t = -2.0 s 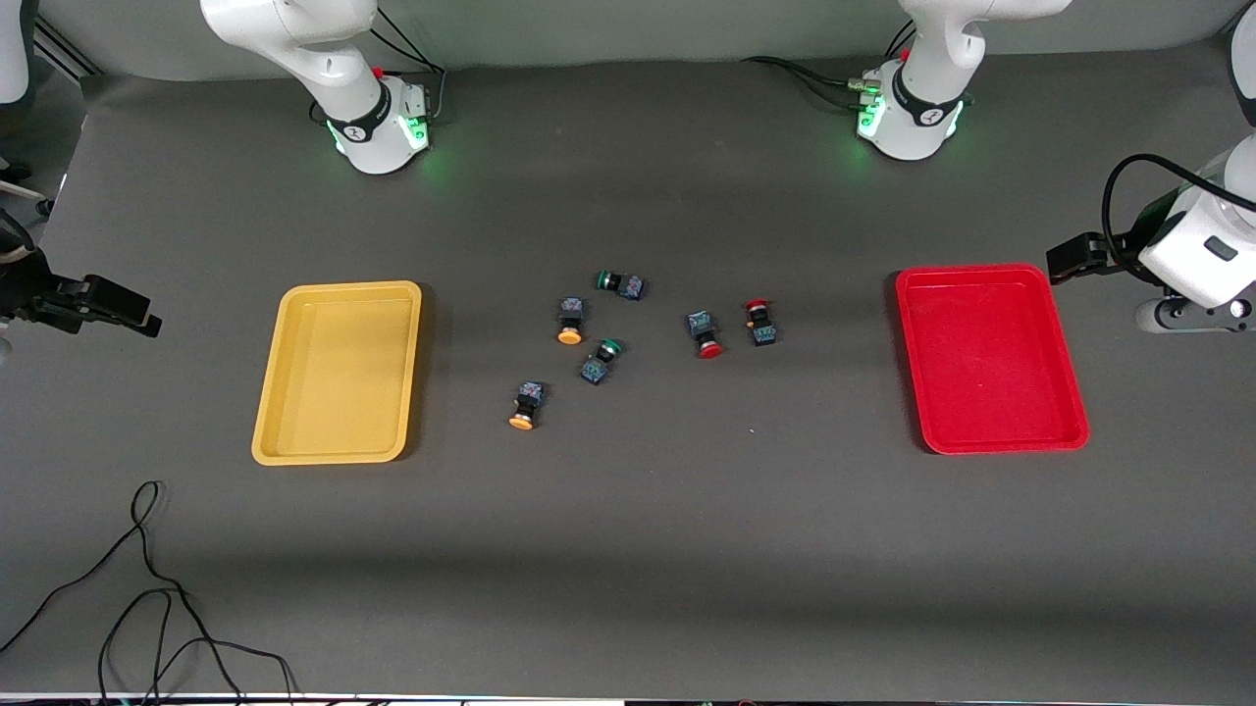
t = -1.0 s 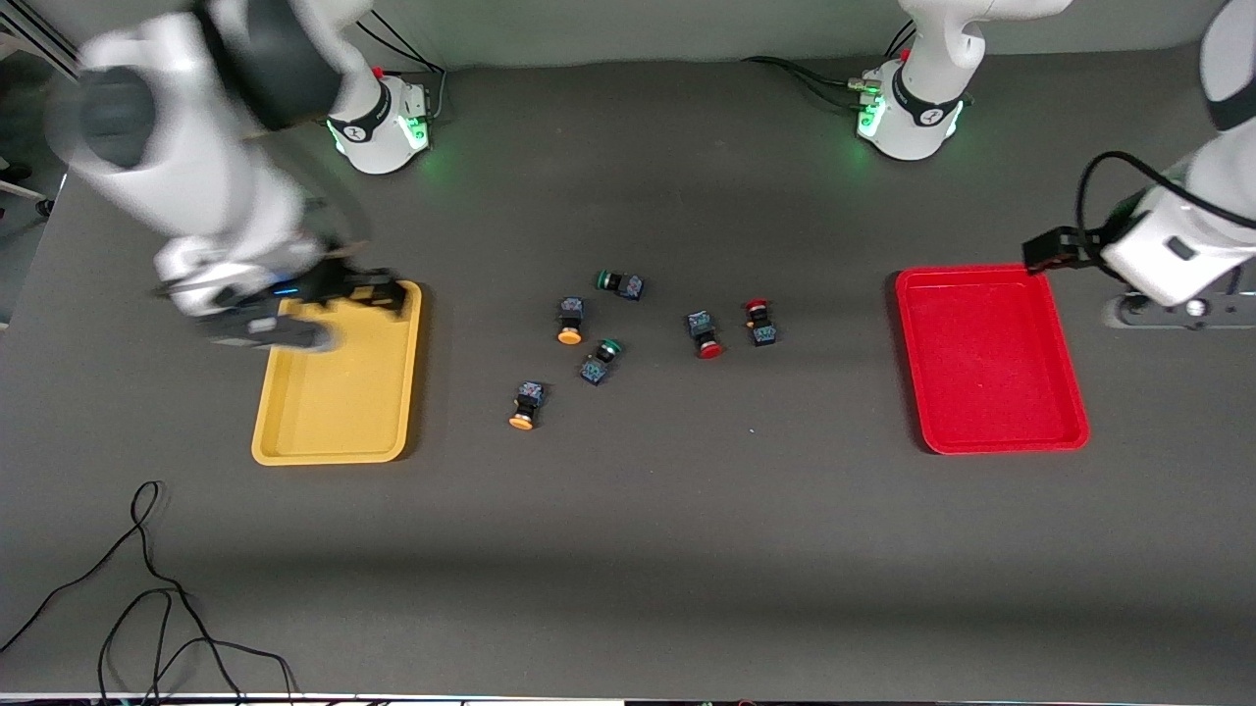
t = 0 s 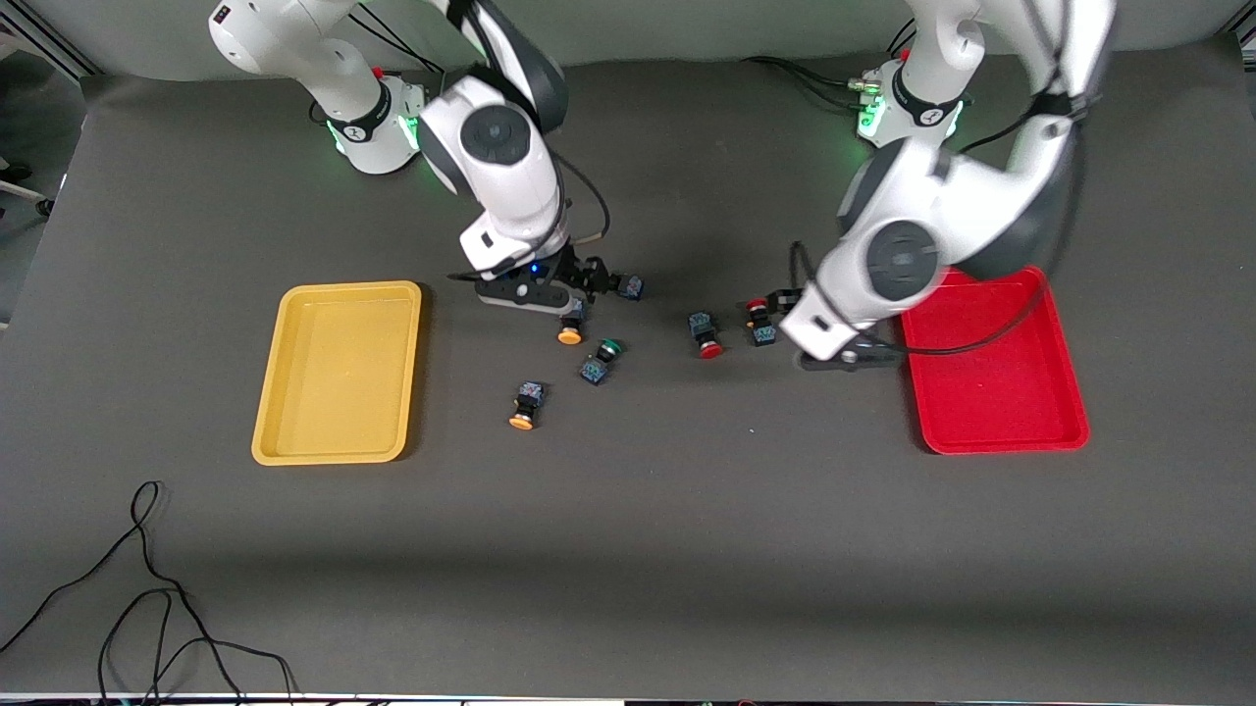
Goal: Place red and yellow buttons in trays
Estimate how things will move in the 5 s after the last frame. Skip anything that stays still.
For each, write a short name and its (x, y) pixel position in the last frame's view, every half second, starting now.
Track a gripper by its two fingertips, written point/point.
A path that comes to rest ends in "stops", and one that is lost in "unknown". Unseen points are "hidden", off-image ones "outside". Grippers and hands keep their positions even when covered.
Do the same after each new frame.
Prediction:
yellow push button: (571, 322) hidden hidden hidden (534, 317) (411, 345) (359, 361) (307, 377) (302, 378) hidden (302, 378)
red push button: (760, 322) hidden hidden hidden hidden (963, 295) (956, 308) (949, 322) stops
robot's left gripper: (789, 309)/(849, 305) (762, 324)/(814, 317) (732, 326)/(778, 317) (746, 327)/(769, 322) (835, 309)/(863, 303) (976, 296)/(1005, 292) (946, 313)/(971, 310) (939, 320)/(973, 315) (893, 309)/(950, 294) (716, 336)/(769, 315) (691, 355)/(737, 337)
robot's right gripper: (534, 289)/(589, 298) (537, 323)/(585, 331) (550, 332)/(584, 338) (566, 335)/(583, 337) (538, 317)/(558, 321) (364, 356)/(386, 354) (293, 382)/(313, 378) (289, 391)/(319, 385) (280, 393)/(330, 386) (401, 377)/(457, 378) (494, 397)/(545, 405)

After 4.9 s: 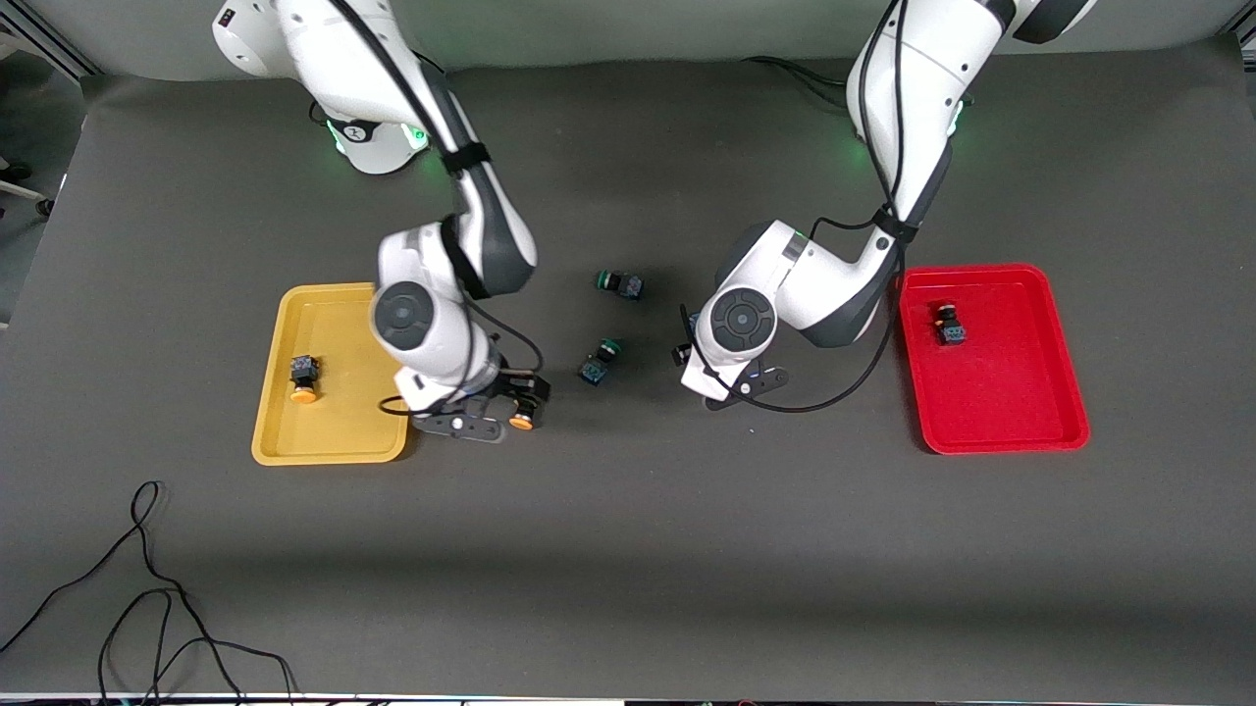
yellow push button: (526, 406) (522, 405) (480, 399) (439, 393) (377, 385) stops
robot's left gripper: (692, 355)/(739, 336) (696, 351)/(728, 338) (723, 350)/(739, 343) (926, 351)/(947, 348) (1012, 365)/(1031, 365) (989, 366)/(1035, 368) (1057, 325)/(1128, 324) (1093, 256)/(1176, 251) (1111, 243)/(1202, 243) (1077, 243)/(1164, 242) (1078, 242)/(1166, 240)
robot's right gripper: (482, 391)/(534, 399) (508, 410)/(555, 421) (526, 417)/(543, 421) (506, 404)/(524, 408) (370, 399)/(389, 397) (351, 394)/(368, 391) (344, 401)/(386, 394) (295, 397)/(349, 387) (230, 377)/(293, 370) (187, 340)/(256, 338) (138, 324)/(206, 323)

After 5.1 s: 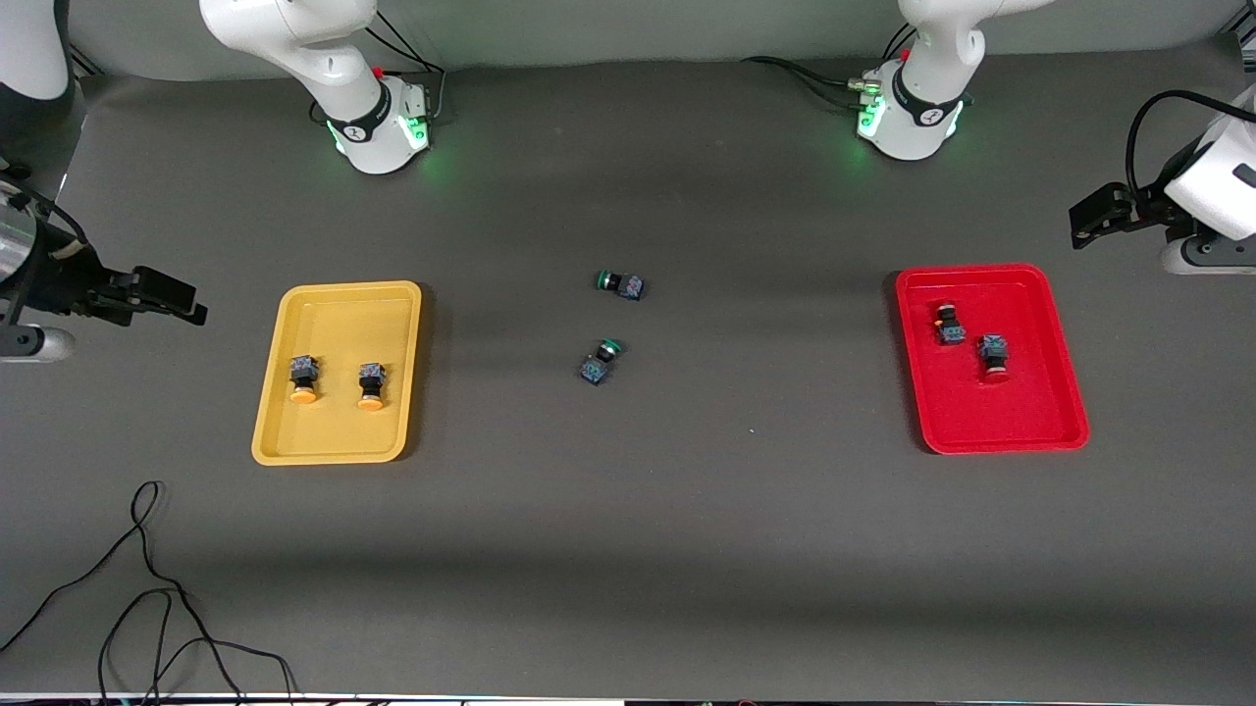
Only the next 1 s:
robot's right gripper: (132, 318)/(200, 318) (115, 307)/(184, 308) (106, 306)/(178, 307)

